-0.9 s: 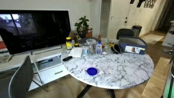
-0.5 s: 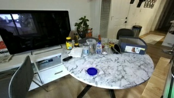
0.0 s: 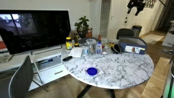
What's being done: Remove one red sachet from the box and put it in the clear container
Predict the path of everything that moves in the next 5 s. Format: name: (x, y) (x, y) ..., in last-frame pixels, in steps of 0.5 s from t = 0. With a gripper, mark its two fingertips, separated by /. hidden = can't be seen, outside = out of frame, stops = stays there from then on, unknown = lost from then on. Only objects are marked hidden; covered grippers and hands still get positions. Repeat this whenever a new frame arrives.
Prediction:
gripper: (136, 16)/(128, 14) (134, 25)/(127, 25) (136, 32)/(129, 32) (135, 32)/(129, 33) (133, 37)/(127, 38) (132, 41)/(126, 41) (130, 44)/(126, 44) (129, 45)/(127, 45) (129, 46)/(128, 46) (128, 46)/(128, 46) (129, 42)/(128, 42)

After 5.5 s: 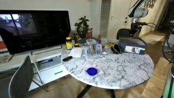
red sachet: (132, 38) (132, 36) (131, 34) (125, 31) (118, 27) (109, 30) (105, 36) (105, 41) (104, 45) (103, 46) (103, 46)
gripper: (132, 37)/(132, 37) (133, 35)/(133, 35) (129, 32)/(129, 32) (129, 32)/(129, 32) (118, 27)/(118, 27) (108, 28)/(108, 28) (105, 35)/(105, 35) (105, 40)/(105, 40) (105, 42)/(104, 42) (108, 38)/(105, 38) (114, 32)/(111, 32)

